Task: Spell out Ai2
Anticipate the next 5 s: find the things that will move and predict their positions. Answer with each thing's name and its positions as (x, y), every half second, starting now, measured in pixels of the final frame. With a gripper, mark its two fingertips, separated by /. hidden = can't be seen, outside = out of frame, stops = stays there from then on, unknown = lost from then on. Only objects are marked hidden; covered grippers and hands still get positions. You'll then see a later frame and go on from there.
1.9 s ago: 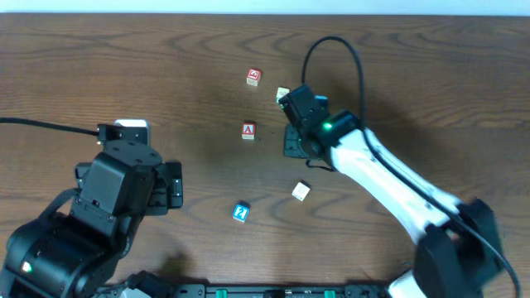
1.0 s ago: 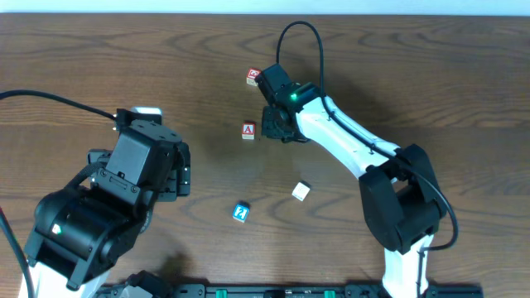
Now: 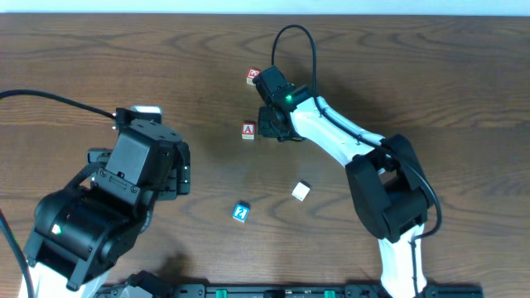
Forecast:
left gripper: (169, 177)/(176, 177) (169, 177)/(176, 177) (169, 177)/(176, 177) (170, 177)/(176, 177) (173, 172)/(180, 172) (195, 152)/(201, 152) (236, 146)/(241, 146) (250, 146)/(255, 147) (247, 141)/(252, 142) (242, 138)/(247, 139) (241, 139)/(246, 140)
right gripper: (267, 128)/(279, 126) (266, 128)/(279, 125) (264, 116)/(279, 114) (262, 105)/(279, 103) (270, 92)/(289, 91) (319, 79)/(336, 81) (365, 87)/(382, 92) (384, 92)/(400, 97) (381, 94)/(398, 99) stops

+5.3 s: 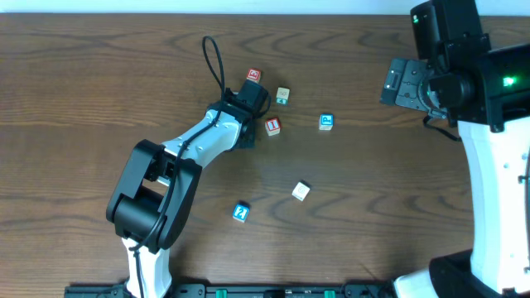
left gripper: (240, 140)/(245, 140) (245, 137)/(250, 137) (247, 134)/(252, 134) (249, 131)/(254, 131) (251, 129)/(256, 129) (251, 129)/(256, 129) (252, 128)/(257, 128) (252, 127)/(257, 127) (243, 129)/(248, 129) (209, 150)/(215, 150) (176, 171)/(182, 171)
right gripper: (380, 96)/(397, 100) (380, 96)/(397, 100) (380, 96)/(397, 100) (380, 96)/(397, 100) (380, 96)/(397, 100) (380, 96)/(397, 100) (380, 96)/(397, 100) (380, 96)/(397, 100) (378, 98)/(395, 102) (368, 110)/(387, 113) (359, 121)/(378, 124)

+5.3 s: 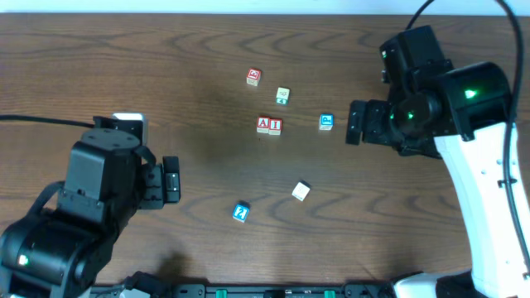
left gripper: (156, 184)/(162, 184) (157, 185)/(163, 185) (137, 182)/(144, 180) (110, 194)/(116, 191) (104, 199)/(110, 196) stops
right gripper: (353, 127)/(373, 130) (327, 139)/(348, 141) (280, 167)/(301, 171) (239, 205)/(259, 210) (228, 215)/(247, 222) (228, 214)/(247, 221) (230, 211)/(248, 218) (234, 210)/(248, 215) (238, 193)/(250, 197) (250, 166)/(263, 168) (274, 141)/(286, 142)

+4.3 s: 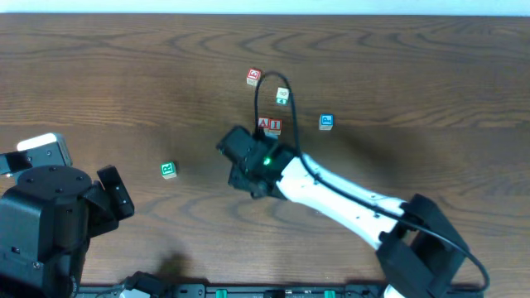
left gripper: (104, 202)/(110, 199) (105, 200)/(111, 197) (106, 199)/(112, 196) (107, 198)/(113, 195) (110, 195)/(115, 191) (111, 191)/(116, 188) stops
right gripper: (241, 175)/(253, 179) (264, 151)/(277, 153) (288, 126)/(300, 127) (287, 124)/(299, 124) (284, 124)/(297, 125) (283, 125)/(296, 126) (283, 126)/(295, 127) (282, 127)/(295, 127) (282, 127)/(294, 127) (285, 125)/(298, 126) (286, 122)/(301, 124)

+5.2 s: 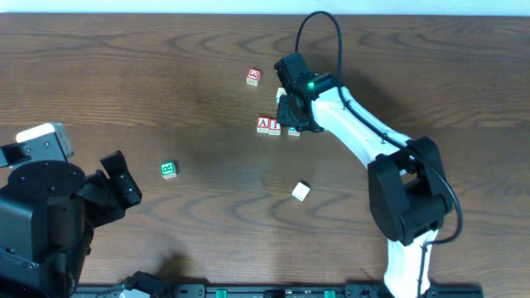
right gripper: (286, 121)/(301, 123) (295, 122)/(306, 123) (304, 123)/(311, 124) (304, 127)/(309, 128) (301, 126)/(305, 127) (298, 125)/(302, 126) (295, 124)/(299, 125) (294, 123)/(298, 124) (293, 122)/(297, 122) (292, 118)/(296, 118) (290, 118)/(295, 119)

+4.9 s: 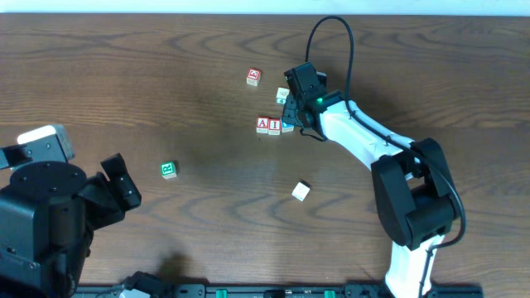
right gripper: (291, 118)/(295, 118) (289, 119)/(294, 120) (288, 121)/(292, 122) (296, 120)/(301, 121) (305, 132)/(309, 132) (300, 134)/(304, 135) (296, 136)/(300, 137) (292, 137)/(296, 138) (291, 135)/(295, 136) (293, 134)/(297, 135) (306, 132)/(310, 133)

